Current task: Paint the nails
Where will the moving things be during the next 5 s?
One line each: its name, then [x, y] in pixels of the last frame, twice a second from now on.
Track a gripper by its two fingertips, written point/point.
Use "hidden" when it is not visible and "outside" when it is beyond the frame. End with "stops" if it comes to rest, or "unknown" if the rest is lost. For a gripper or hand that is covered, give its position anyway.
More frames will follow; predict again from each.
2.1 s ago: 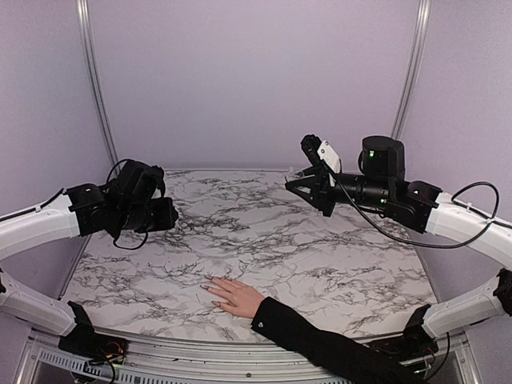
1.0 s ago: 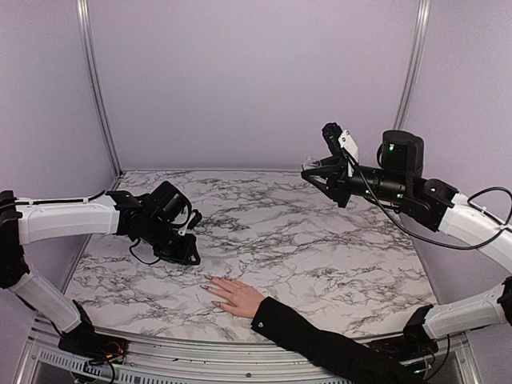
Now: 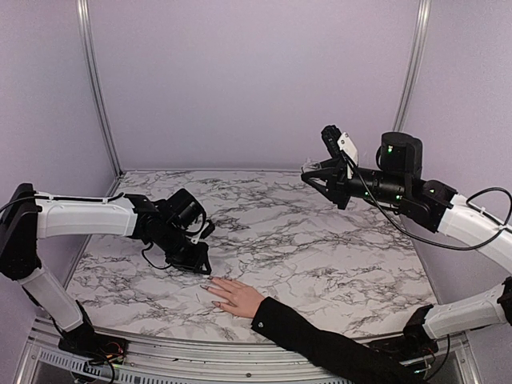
clear nail polish bottle: [311, 170] [311, 170] [311, 170] [310, 172] [307, 175] [299, 180] [293, 183] stops
white nail polish brush cap: [206, 269] [203, 270] [199, 271] [205, 213] [221, 166] [257, 140] [272, 148] [279, 154] [280, 156] [281, 159] [282, 162]
robot's left gripper: [205, 272]/[209, 272] [202, 272]/[206, 272] [198, 273]/[202, 274] [195, 246]/[200, 246] [210, 149]/[214, 149] [253, 126]/[257, 127] [276, 148]/[280, 149] [279, 148]/[283, 150] [279, 150]/[283, 152] [279, 152]/[283, 154] [280, 156]/[284, 158]
robot's right gripper: [303, 176]/[307, 171] [303, 176]/[307, 171] [303, 176]/[307, 171] [303, 177]/[306, 171] [301, 180]/[304, 174] [291, 189]/[292, 183] [283, 193]/[284, 186] stops

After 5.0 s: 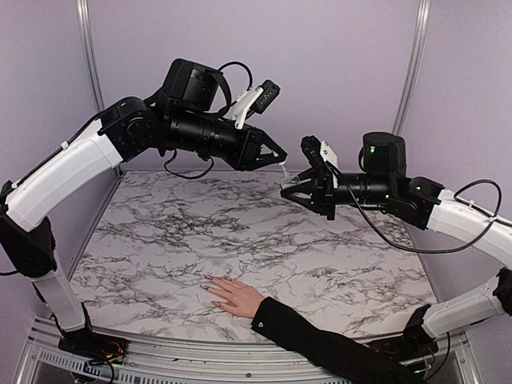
clear nail polish bottle: [290, 184] [290, 184] [289, 183] [288, 174] [287, 164] [290, 148] [285, 147] [282, 148] [281, 148] [279, 144] [278, 142]
white nail polish brush cap: [282, 162] [283, 168] [285, 171] [285, 159] [286, 148] [290, 131] [285, 130] [281, 131] [280, 131] [278, 125] [277, 122]
robot's left gripper: [280, 155]/[284, 157] [283, 164]/[287, 166] [284, 171]/[287, 173] [282, 167]/[286, 170] [273, 144]/[289, 153] [245, 127]/[274, 127] [257, 123]/[277, 122] [267, 124]/[283, 123] [280, 129]/[284, 129] [279, 121]/[283, 121] [280, 123]/[283, 124]
robot's right gripper: [282, 193]/[283, 187] [282, 193]/[283, 187] [279, 194]/[280, 187] [276, 190]/[277, 184] [276, 173]/[277, 167] [283, 146]/[286, 143] [275, 149]/[279, 146] [271, 152]/[276, 150] [270, 153]/[274, 150] [267, 145]/[270, 141] [267, 150]/[267, 146]

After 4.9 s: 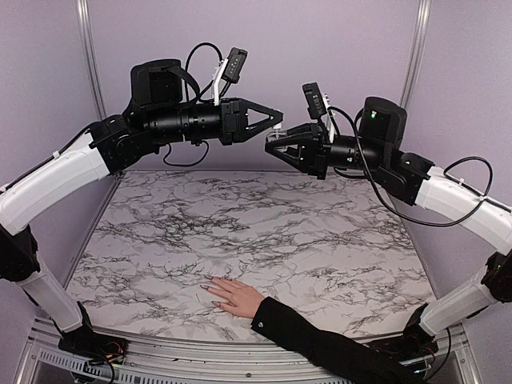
clear nail polish bottle: [278, 140] [279, 147] [279, 139] [279, 135] [278, 135] [278, 136] [277, 140] [277, 145] [278, 144] [280, 129] [279, 133]
white nail polish brush cap: [277, 120] [278, 126] [279, 117] [277, 115] [276, 116] [275, 117] [276, 120] [276, 123] [277, 121] [279, 108] [276, 114]
robot's left gripper: [279, 119]/[282, 120] [282, 127]/[283, 129] [272, 129]/[279, 135] [261, 118]/[275, 120] [266, 111]/[278, 110] [274, 112]/[278, 112] [274, 113]/[277, 114] [280, 118]/[280, 120] [280, 124]/[280, 129] [253, 113]/[260, 119] [260, 109]/[274, 110]
robot's right gripper: [266, 146]/[267, 142] [269, 156]/[267, 151] [269, 145]/[268, 140] [270, 136]/[274, 133] [268, 141]/[272, 137] [267, 142]/[272, 138] [266, 145]/[268, 140] [267, 153]/[266, 148] [268, 149]/[266, 143] [269, 133]/[270, 128] [270, 139]/[274, 134]

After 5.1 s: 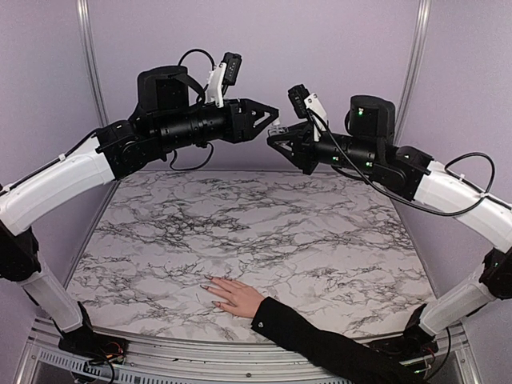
clear nail polish bottle: [278, 135] [275, 135] [275, 136] [275, 135] [278, 136] [281, 140] [293, 112] [300, 92] [295, 114] [289, 130] [286, 130]
white nail polish brush cap: [275, 117] [271, 117] [271, 117] [272, 116] [275, 114] [277, 116] [292, 87] [300, 68] [291, 96] [285, 114] [283, 113]
robot's left gripper: [262, 112]/[276, 113] [264, 115]/[273, 115] [270, 117]/[275, 117] [271, 118]/[275, 119] [276, 118]/[277, 120] [279, 121]/[278, 123] [276, 127]/[274, 134] [253, 126]/[262, 131] [258, 98]/[276, 98] [264, 104]/[280, 103] [268, 109]/[282, 107]
robot's right gripper: [269, 141]/[273, 136] [266, 141]/[271, 136] [265, 141]/[270, 136] [266, 140]/[269, 136] [269, 141]/[268, 136] [272, 146]/[268, 141] [274, 136]/[271, 130] [287, 92]/[289, 87] [284, 117]/[290, 113] [280, 134]/[286, 131] [277, 134]/[282, 130]

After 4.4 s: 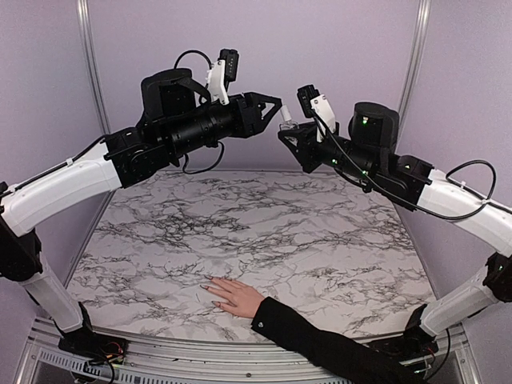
clear nail polish bottle: [290, 130] [287, 130] [284, 130] [283, 133] [281, 135] [279, 139] [277, 141] [277, 128] [281, 120] [284, 119] [281, 122]
white nail polish brush cap: [286, 114] [283, 113] [281, 113] [280, 115] [278, 116] [277, 117] [275, 118] [276, 106] [278, 101] [279, 101] [277, 105]
robot's left gripper: [264, 104]/[280, 103] [267, 109]/[281, 106] [275, 109]/[283, 107] [281, 112]/[285, 111] [277, 116]/[280, 116] [280, 118]/[281, 120] [279, 120]/[277, 123] [267, 113]/[267, 120] [260, 107]/[273, 110] [267, 104]/[279, 104] [269, 104]/[279, 104]
robot's right gripper: [280, 134]/[286, 131] [277, 133]/[283, 130] [275, 135]/[280, 131] [274, 135]/[280, 131] [270, 139]/[274, 134] [269, 145]/[268, 140] [267, 150]/[263, 145] [264, 140]/[262, 134] [274, 117]/[279, 113] [273, 123]/[279, 119] [271, 127]/[276, 123]

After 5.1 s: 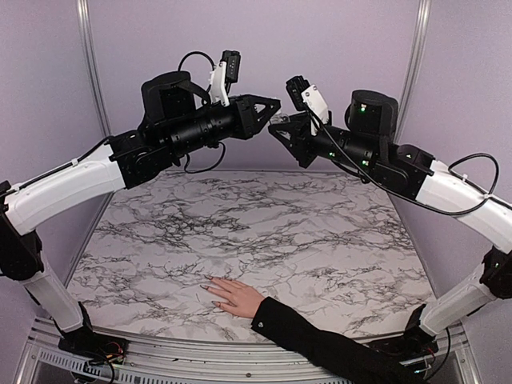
clear nail polish bottle: [280, 123] [278, 128] [278, 137] [283, 129] [287, 121] [289, 118] [287, 122] [285, 125] [284, 126] [280, 127] [278, 125]
white nail polish brush cap: [276, 106] [275, 110] [276, 115] [280, 108] [284, 102] [285, 100] [283, 104] [280, 108] [278, 110] [275, 110] [274, 106]
robot's left gripper: [271, 104]/[277, 104] [275, 111]/[278, 111] [279, 117]/[279, 119] [280, 119]/[277, 123] [263, 124]/[269, 129] [258, 89]/[274, 90] [269, 97]/[284, 97] [273, 101]/[284, 100] [272, 106]/[281, 105] [274, 106]/[278, 106] [274, 101]/[276, 102]
robot's right gripper: [270, 129]/[275, 124] [268, 134]/[272, 129] [269, 143]/[268, 138] [272, 148]/[268, 142] [281, 116]/[282, 110] [279, 124]/[284, 120] [277, 130]/[283, 126] [275, 135]/[281, 131] [275, 132]/[281, 128] [271, 133]/[277, 129] [266, 131]/[269, 126]

